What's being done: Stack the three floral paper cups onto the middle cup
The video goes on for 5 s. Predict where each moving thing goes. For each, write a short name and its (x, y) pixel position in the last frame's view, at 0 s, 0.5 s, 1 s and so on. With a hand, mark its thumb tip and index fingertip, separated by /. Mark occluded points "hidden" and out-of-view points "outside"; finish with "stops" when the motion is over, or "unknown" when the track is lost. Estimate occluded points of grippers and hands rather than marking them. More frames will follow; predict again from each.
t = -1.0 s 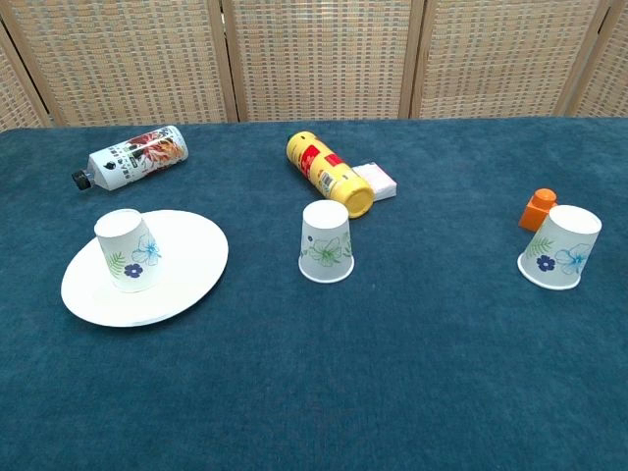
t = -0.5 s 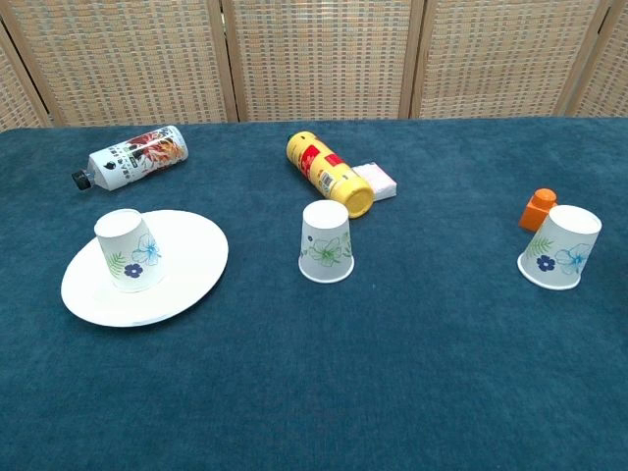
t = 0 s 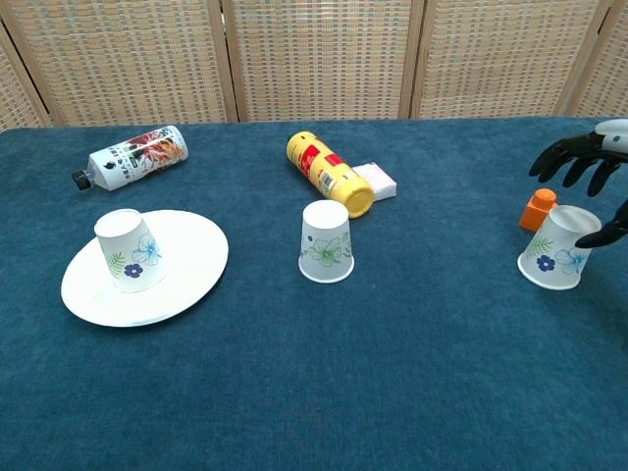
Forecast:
blue floral paper cup: (559, 247) (558, 249) (526, 226) (430, 176) (356, 162) (337, 177) (329, 211) (325, 235) stops
left robot hand: outside outside outside outside outside outside outside outside outside (0, 201)/(15, 107) (72, 236)/(141, 146)
right robot hand: (576, 244)/(531, 175) (565, 249)/(541, 204) (530, 228)/(515, 192) (429, 175)/(413, 141) (348, 160)/(333, 126) (326, 176)/(311, 142) (323, 191)/(289, 126) (337, 191)/(289, 104) (496, 170)/(427, 73) outside outside

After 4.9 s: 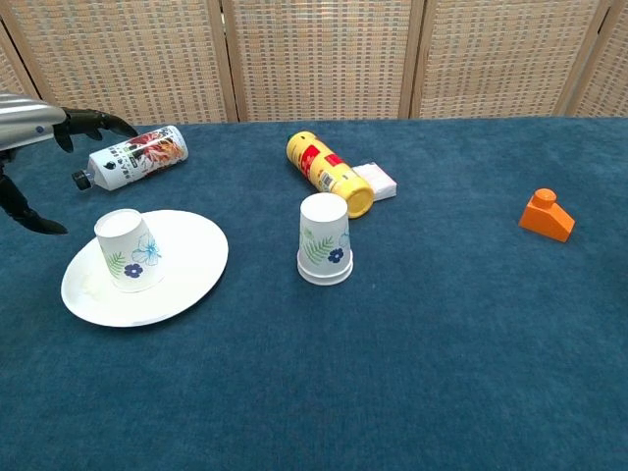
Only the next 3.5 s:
blue floral paper cup: (130, 251) (130, 251) (128, 252) (129, 232) (184, 167) (268, 133) (304, 166) (322, 209)
left robot hand: (66, 232)/(136, 135) (96, 254)/(158, 189) (107, 259)/(146, 211) (113, 242)/(140, 200) (168, 177)/(194, 132) (254, 140)/(283, 96) (293, 173)/(322, 133) (310, 198)/(362, 140)

